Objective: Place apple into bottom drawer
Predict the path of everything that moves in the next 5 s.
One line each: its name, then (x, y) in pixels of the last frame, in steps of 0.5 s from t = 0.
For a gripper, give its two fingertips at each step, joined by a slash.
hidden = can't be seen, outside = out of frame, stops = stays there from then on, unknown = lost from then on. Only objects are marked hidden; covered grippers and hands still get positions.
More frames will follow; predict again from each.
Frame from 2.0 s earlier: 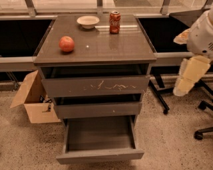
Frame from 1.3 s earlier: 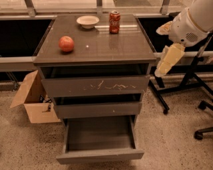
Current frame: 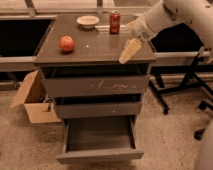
red apple: (67, 44) (67, 44) (67, 44) (67, 44) (67, 44) (67, 44) (67, 44) (67, 44) (66, 44) (66, 45) (63, 41)
robot gripper: (122, 61)/(126, 27) (107, 58)/(112, 26) (99, 56)/(105, 25) (93, 55)/(99, 25) (81, 53)/(87, 25) (73, 51)/(83, 26) (65, 51)/(79, 29) (60, 52)/(75, 31) (59, 52)/(72, 35) (59, 51)/(69, 39) (58, 48)/(65, 35)

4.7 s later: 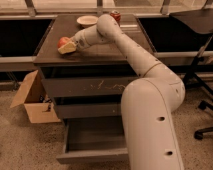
red apple: (66, 45) (62, 39) (61, 39) (58, 44) (54, 64) (53, 65) (56, 76) (60, 91) (62, 102) (66, 112) (76, 125)
robot gripper: (60, 51)/(68, 40) (57, 47)/(64, 33) (55, 47)/(63, 32) (52, 53)/(60, 37) (49, 73)/(56, 55) (48, 75)/(55, 57) (51, 86)/(57, 67) (55, 100)/(62, 82) (57, 111)/(64, 93) (60, 121)/(68, 104) (71, 134)/(77, 118)

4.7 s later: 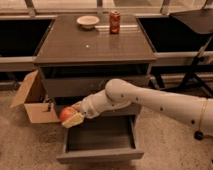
red apple: (69, 115) (79, 130) (86, 137) (92, 139) (97, 141) (100, 143) (102, 145) (106, 145) (106, 143) (106, 141) (107, 137)
robot gripper: (63, 125)/(71, 107) (74, 139)/(81, 123) (82, 145)/(88, 130) (87, 147)/(93, 133) (93, 149)/(99, 135) (96, 151)/(101, 137) (98, 153)/(103, 139) (103, 154)/(107, 140) (103, 151)/(107, 137) (103, 148)/(107, 135) (104, 144)/(108, 131)

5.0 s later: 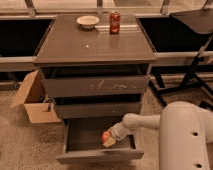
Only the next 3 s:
robot gripper: (104, 144)/(108, 131) (105, 140)/(108, 127) (104, 141)/(107, 127) (104, 142)/(106, 128) (103, 142)/(104, 129) stops

